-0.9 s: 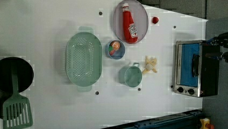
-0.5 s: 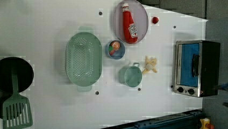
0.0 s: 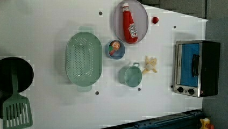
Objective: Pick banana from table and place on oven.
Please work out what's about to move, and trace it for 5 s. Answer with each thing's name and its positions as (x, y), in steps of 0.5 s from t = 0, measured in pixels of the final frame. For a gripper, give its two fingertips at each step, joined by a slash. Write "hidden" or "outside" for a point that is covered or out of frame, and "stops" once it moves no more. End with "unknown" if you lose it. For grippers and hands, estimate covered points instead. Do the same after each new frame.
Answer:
yellow peeled plush banana: (150, 65) (150, 65) (150, 65) (150, 65) (151, 65) (157, 64) (184, 61) (222, 57) (227, 60) (224, 65) (219, 70)
black robot gripper: outside (160, 69)/(169, 81) (157, 66)/(165, 78) (153, 63)/(159, 73) (150, 64)/(155, 71) (152, 64)/(156, 69) (178, 62)/(183, 69) (216, 57)/(222, 66) outside outside (214, 69)/(220, 76)

